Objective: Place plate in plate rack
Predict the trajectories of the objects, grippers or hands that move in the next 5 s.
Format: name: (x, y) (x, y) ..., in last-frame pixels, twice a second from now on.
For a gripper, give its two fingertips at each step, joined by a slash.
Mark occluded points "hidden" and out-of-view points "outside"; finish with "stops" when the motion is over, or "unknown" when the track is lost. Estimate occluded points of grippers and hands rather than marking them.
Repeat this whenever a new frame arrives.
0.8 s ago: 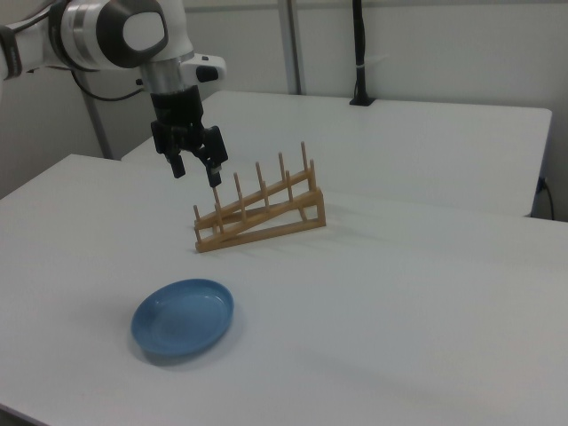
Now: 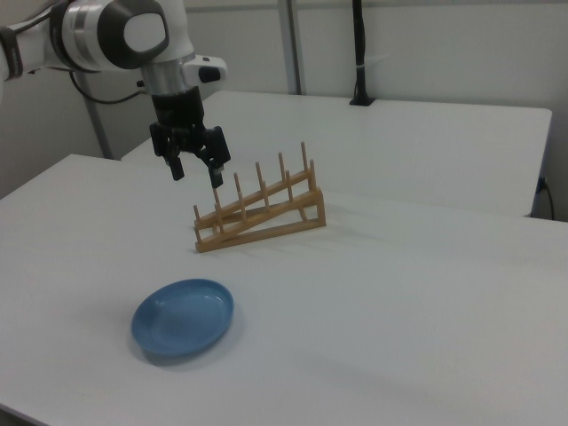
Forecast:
blue plate: (183, 318) (183, 318) (183, 318) (183, 317) (187, 316) (190, 314) (192, 314) (193, 315) (196, 306) (201, 287) (217, 238)
black robot gripper: (178, 178)/(217, 185) (191, 224)/(228, 227) (204, 269)/(239, 268) (216, 306)/(247, 301) (224, 303)/(245, 300) (232, 300)/(242, 299) (234, 303)/(246, 302) (232, 309)/(254, 307) (234, 300)/(256, 298) (242, 276)/(253, 274) (254, 225)/(260, 222)

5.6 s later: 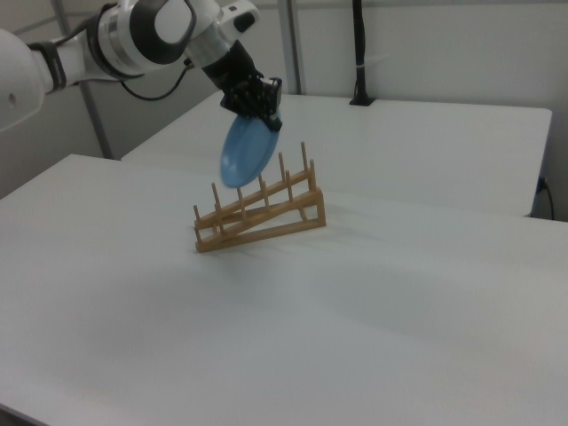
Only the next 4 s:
blue plate: (250, 146) (262, 135) (272, 127) (278, 128) (279, 137) (278, 150) (276, 163) stops
black robot gripper: (274, 130)/(280, 126) (279, 124)/(284, 120) (284, 120)/(288, 115) (289, 118)/(291, 113) (288, 123)/(291, 118) (285, 130)/(287, 126) (281, 138)/(284, 134) (262, 133)/(274, 131) (240, 125)/(264, 126)

